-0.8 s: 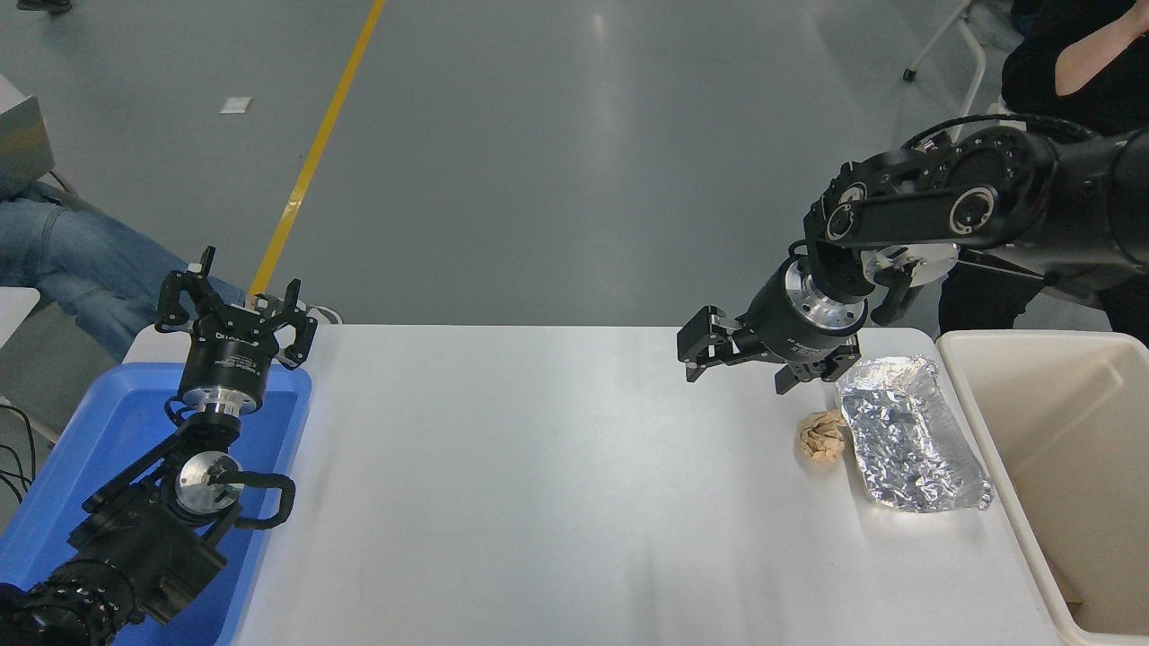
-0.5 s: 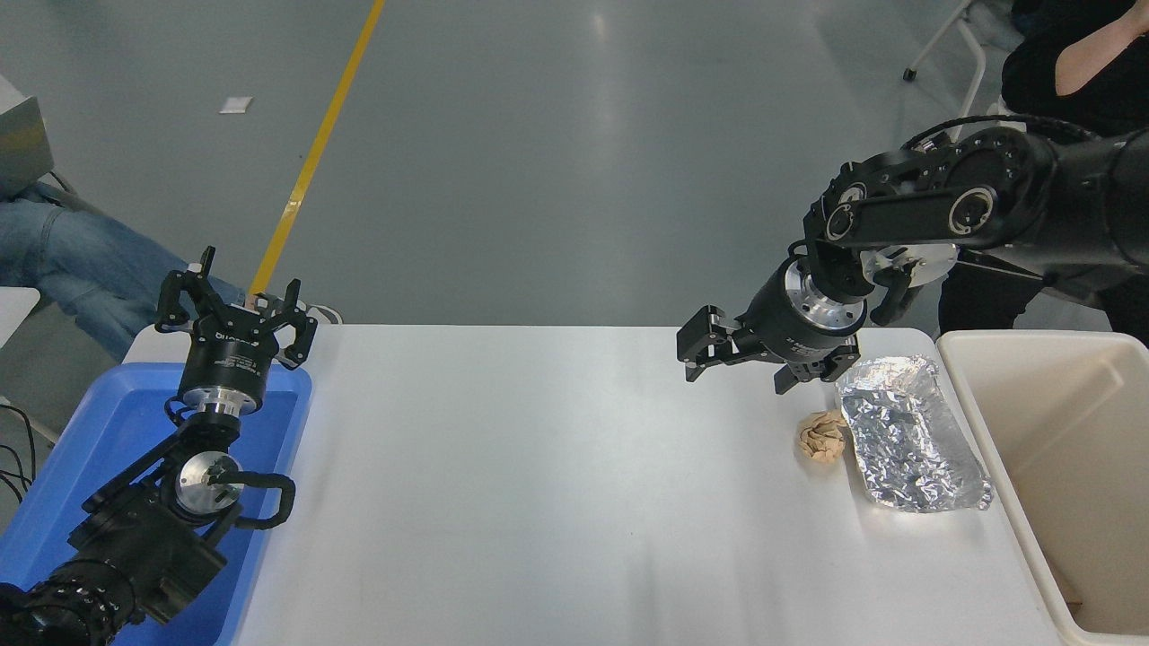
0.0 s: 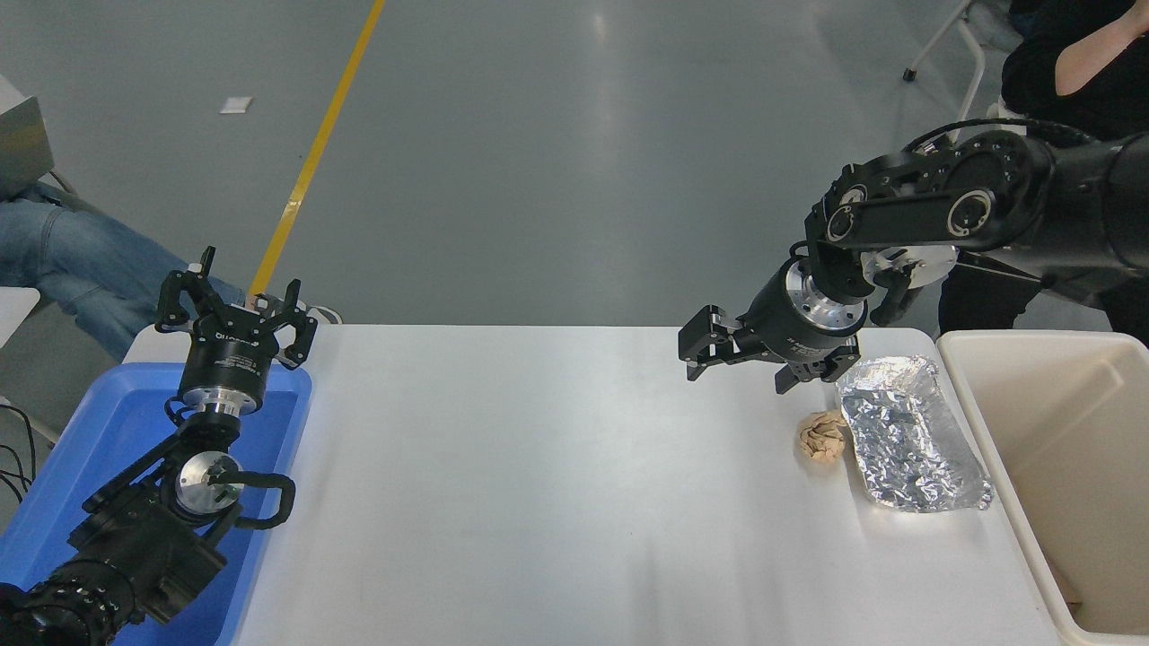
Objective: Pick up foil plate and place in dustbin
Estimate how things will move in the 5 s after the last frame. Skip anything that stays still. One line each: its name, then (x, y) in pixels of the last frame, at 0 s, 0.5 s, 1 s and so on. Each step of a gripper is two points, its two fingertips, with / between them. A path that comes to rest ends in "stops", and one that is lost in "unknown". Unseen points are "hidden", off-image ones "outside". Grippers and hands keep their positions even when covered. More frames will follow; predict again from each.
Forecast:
crinkled aluminium foil plate: (910, 434) (910, 434) (910, 434) (910, 434) (910, 434) (910, 434) (910, 434) (909, 434) (911, 429) (921, 404) (932, 365)
robot's right gripper: (702, 374)/(783, 386) (706, 357)/(786, 371) (711, 344)/(790, 358) (739, 346)/(818, 360) (848, 343)/(927, 358) (925, 381)/(1005, 403) (946, 424)/(1023, 453) (942, 443)/(1015, 475) (968, 462)/(990, 472) (968, 458)/(968, 458) (982, 421)/(982, 421)

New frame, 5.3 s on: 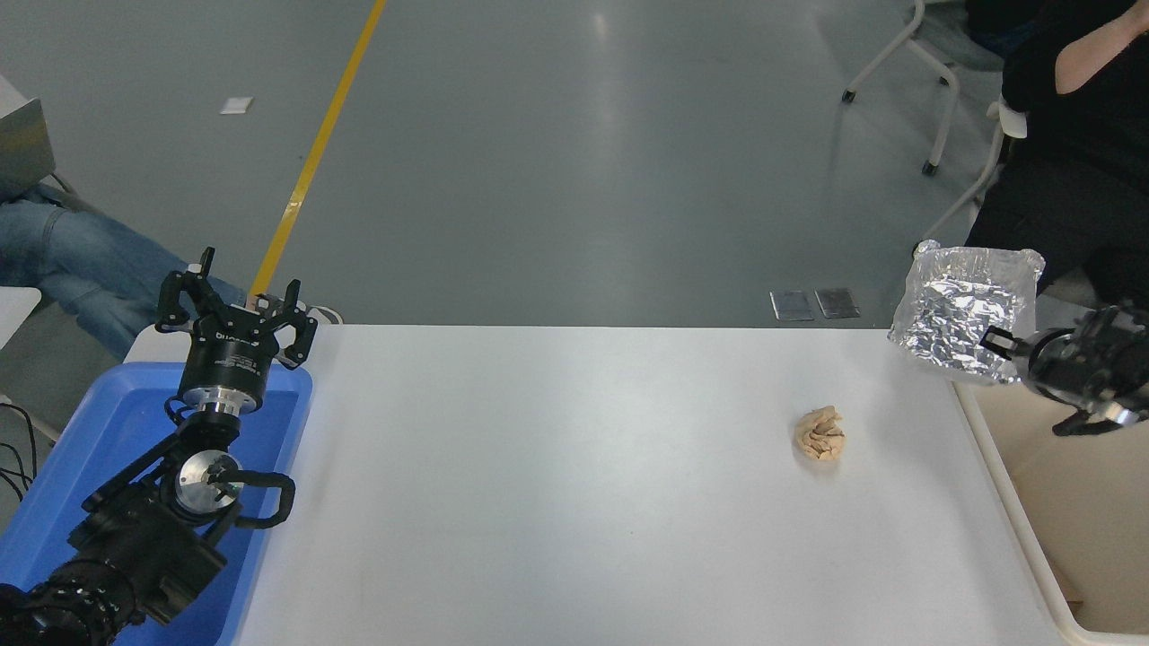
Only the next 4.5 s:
crinkled aluminium foil plate: (966, 312) (998, 193) (1035, 111) (1089, 135) (1127, 228) (1125, 368) (1080, 495) (1052, 547) stops
robot's right gripper: (1026, 357)/(1026, 357) (1051, 255)/(1051, 255) (1096, 175)/(1096, 175) outside outside outside (1142, 480)/outside (1105, 358)/outside (875, 183)/(931, 230) (762, 243)/(841, 270)

